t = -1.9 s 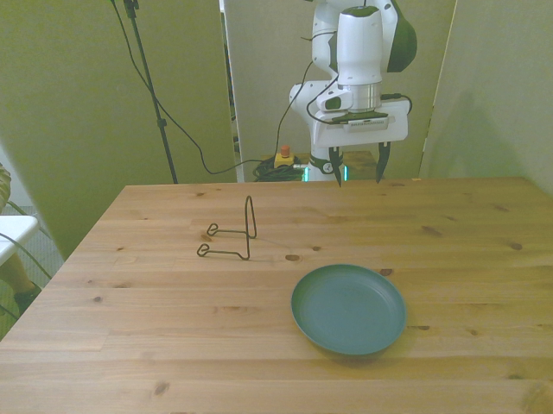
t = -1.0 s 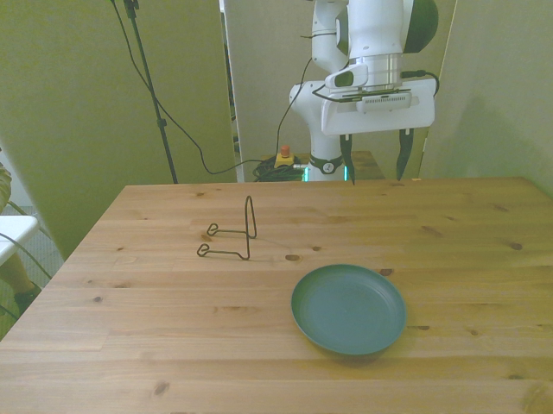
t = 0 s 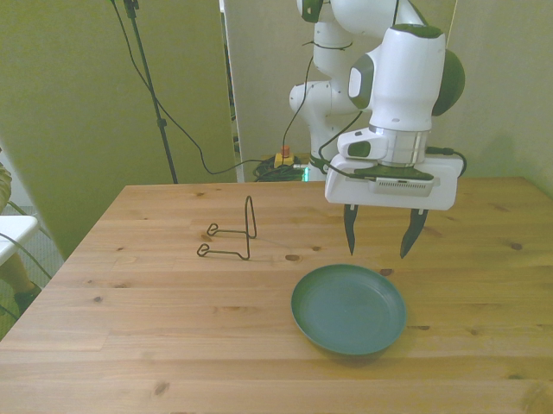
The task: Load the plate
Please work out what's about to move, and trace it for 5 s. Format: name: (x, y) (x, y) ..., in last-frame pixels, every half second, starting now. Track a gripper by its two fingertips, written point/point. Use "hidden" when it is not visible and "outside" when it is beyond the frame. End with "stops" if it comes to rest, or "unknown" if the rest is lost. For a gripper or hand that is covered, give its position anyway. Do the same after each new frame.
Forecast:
teal plate: (348, 310) (348, 310) (348, 310) (348, 310) (348, 310) (348, 310) (345, 310) (334, 303) (331, 299) (350, 263) (366, 228)
robot gripper: (352, 255)/(402, 259) (358, 279)/(407, 283) (365, 291)/(414, 296) (368, 298)/(416, 304) (367, 304)/(415, 311) (366, 303)/(410, 311) (373, 305)/(400, 308) (378, 308)/(388, 308) (378, 307)/(385, 306) (395, 250)/(400, 250) (407, 199)/(411, 197)

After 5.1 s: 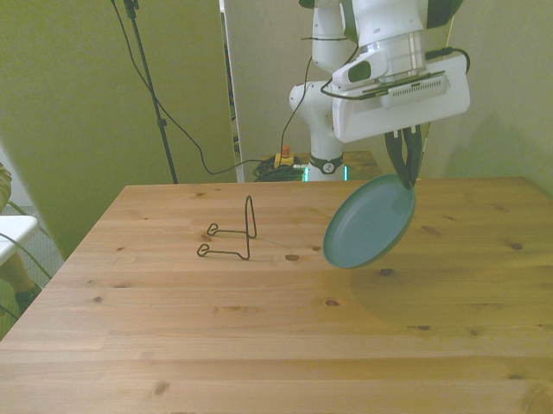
teal plate: (369, 222) (376, 176) (366, 166) (326, 151) (284, 133) (239, 136) (221, 150) (204, 158) (209, 173) (229, 177) (225, 179)
robot gripper: (409, 190)/(413, 187) (406, 135)/(410, 132) (394, 124)/(398, 121) (353, 110)/(357, 107) (306, 87)/(310, 85) (260, 90)/(264, 89) (238, 104)/(243, 104) (219, 113)/(223, 112) (221, 128)/(226, 126) (241, 133)/(245, 132) (239, 135)/(243, 134)

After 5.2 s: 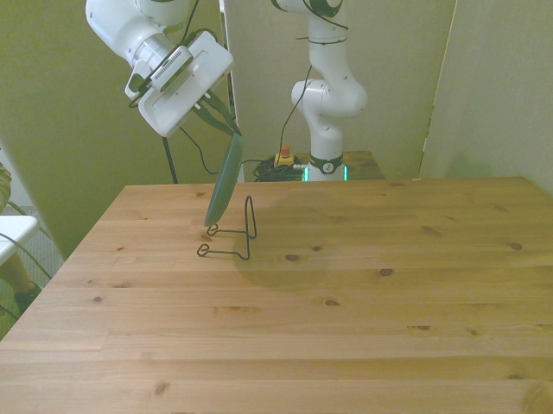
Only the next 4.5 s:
teal plate: (224, 179) (225, 186) (227, 193) (229, 200) (230, 205) (229, 209) (228, 212) stops
robot gripper: (238, 136)/(242, 135) (238, 142)/(242, 141) (239, 150)/(243, 149) (241, 158)/(245, 157) (242, 164)/(246, 162) (243, 168)/(247, 166) (244, 172)/(248, 171) (241, 170)/(249, 165) (234, 164)/(250, 151) (231, 160)/(251, 143)

